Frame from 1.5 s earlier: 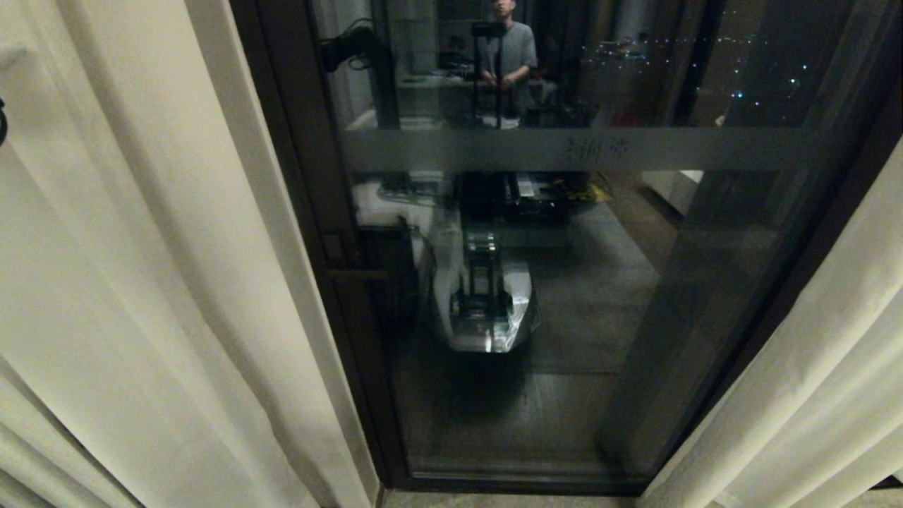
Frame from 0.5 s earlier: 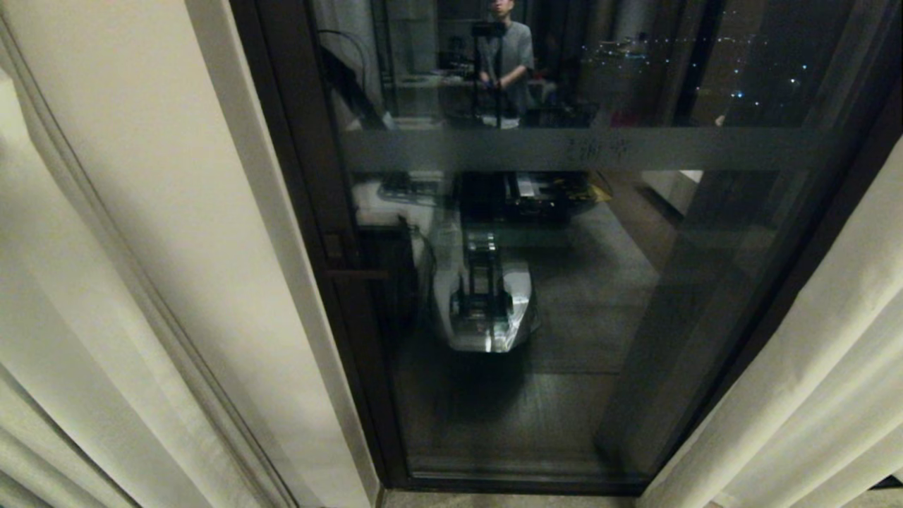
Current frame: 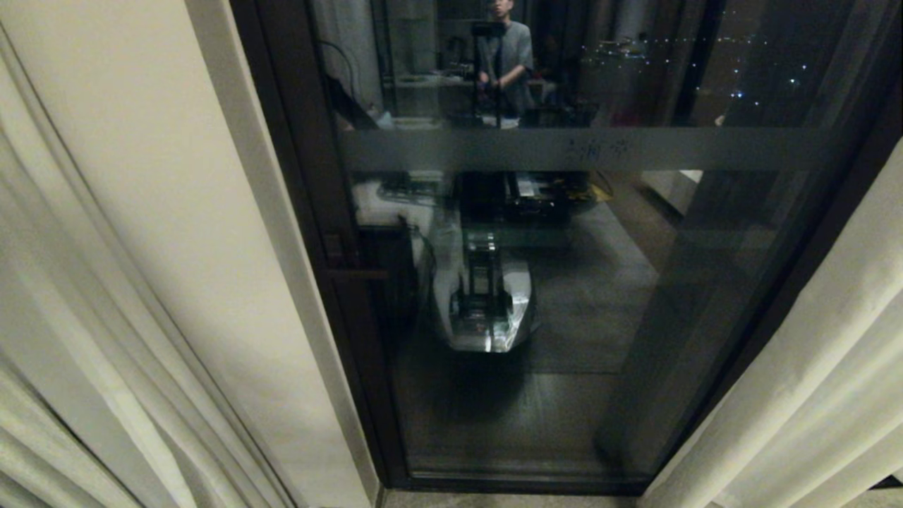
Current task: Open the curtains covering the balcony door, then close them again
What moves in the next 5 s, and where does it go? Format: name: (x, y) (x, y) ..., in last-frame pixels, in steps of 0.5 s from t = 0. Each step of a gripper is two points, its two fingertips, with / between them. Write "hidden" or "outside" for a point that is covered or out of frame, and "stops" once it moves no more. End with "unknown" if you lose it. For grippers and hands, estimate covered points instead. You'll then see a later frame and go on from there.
robot's left gripper: outside outside outside outside outside outside (46, 462)/(50, 462) outside outside stops

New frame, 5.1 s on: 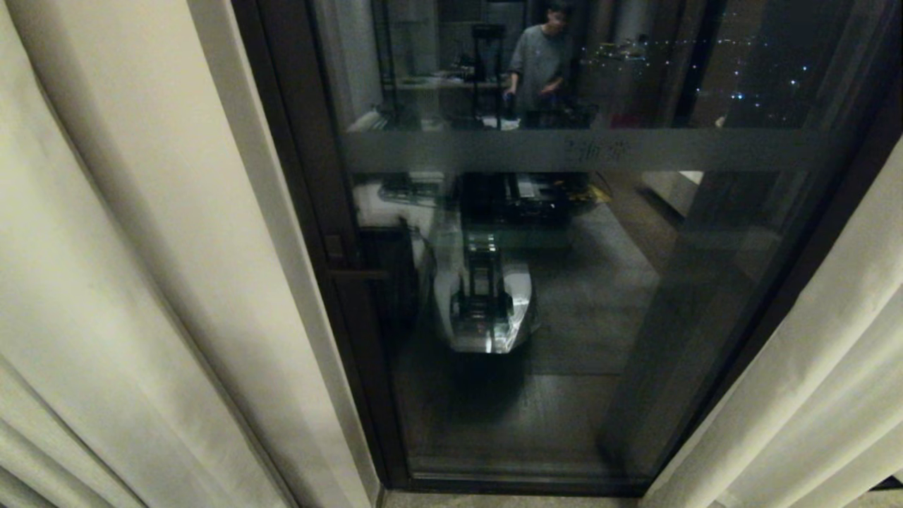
white sheer curtain: (92, 343) (87, 357) (82, 372) (72, 398) (64, 413) stops
white sheer curtain: (818, 385) (812, 361) (805, 336) (783, 289) (762, 268) (752, 262) stops
robot's right gripper: outside outside outside outside outside outside outside outside (894, 450)/outside (793, 313)/(840, 272) (690, 203)/(764, 176)

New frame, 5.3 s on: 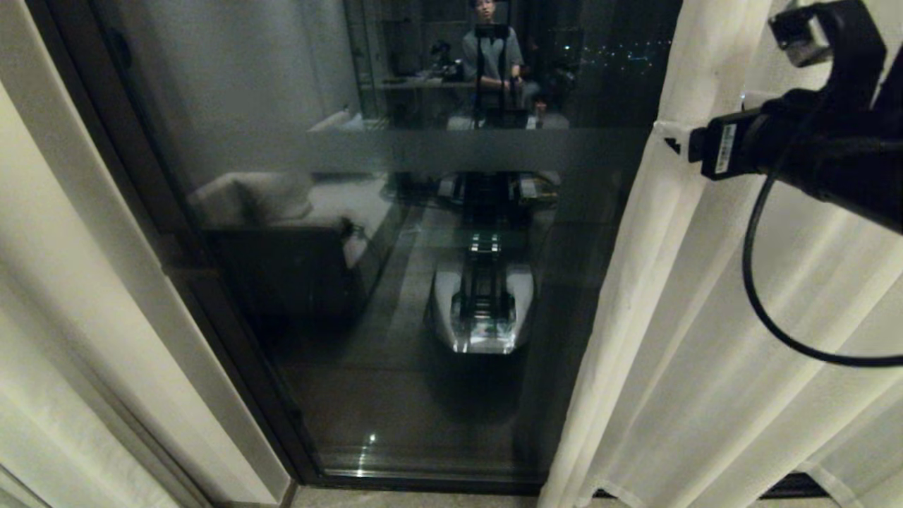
white sheer curtain: (62, 419) (62, 419) (62, 419) (62, 419) (62, 419) (62, 419) (61, 422) (57, 429) (52, 438) (47, 447) (41, 455)
white sheer curtain: (752, 262) (755, 265) (766, 272) (774, 277) (778, 278) (781, 280) (781, 283) (780, 285) (783, 291) (787, 296) (791, 301)
robot's right gripper: (660, 131)/(744, 112) (682, 129)/(749, 115) (771, 102)/(774, 102) (770, 94)/(772, 94) (779, 85)/(781, 85) (804, 89)/(807, 89) (812, 87)/(815, 87) (817, 87)/(820, 87) (834, 97)/(837, 97) (852, 98)/(855, 98) (879, 95)/(883, 95)

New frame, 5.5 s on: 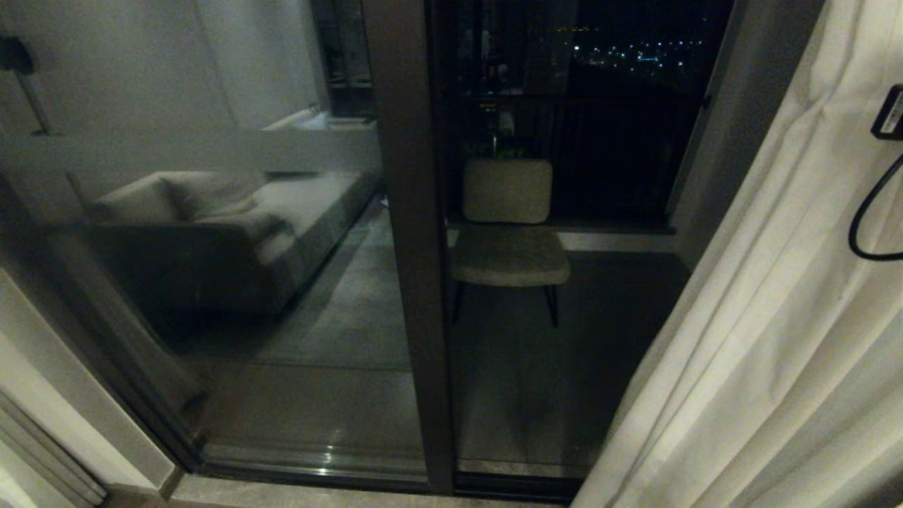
white sheer curtain: (35, 464) (28, 472) (20, 481) hidden hidden hidden hidden hidden hidden hidden hidden
white sheer curtain: (796, 306) (788, 296) (782, 285) (770, 282) (759, 279) (749, 277) (762, 279) (764, 281) (773, 290) (800, 314) (826, 345)

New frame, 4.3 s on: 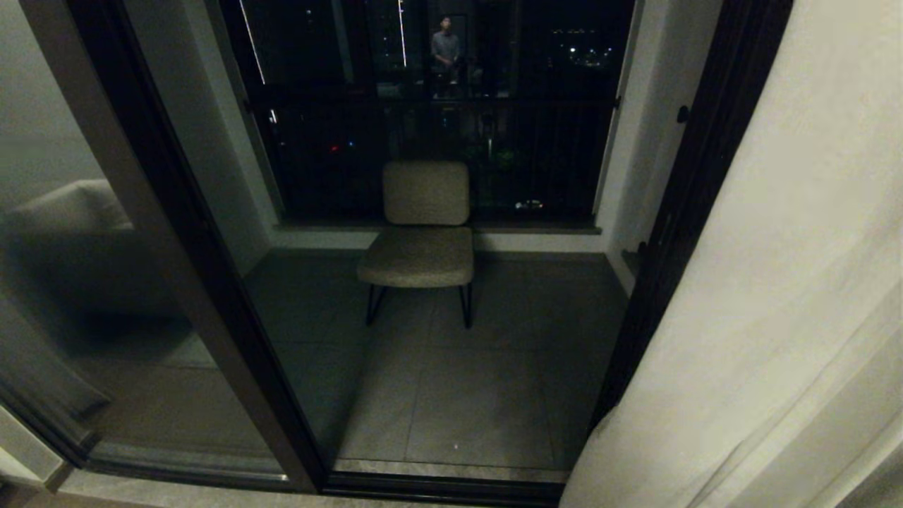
white sheer curtain: (792, 303) (817, 334) (840, 360) (831, 347) (823, 335) (816, 328) (810, 323) stops
robot's right gripper: outside outside outside outside outside outside outside (882, 416)/outside (891, 454)/outside outside outside

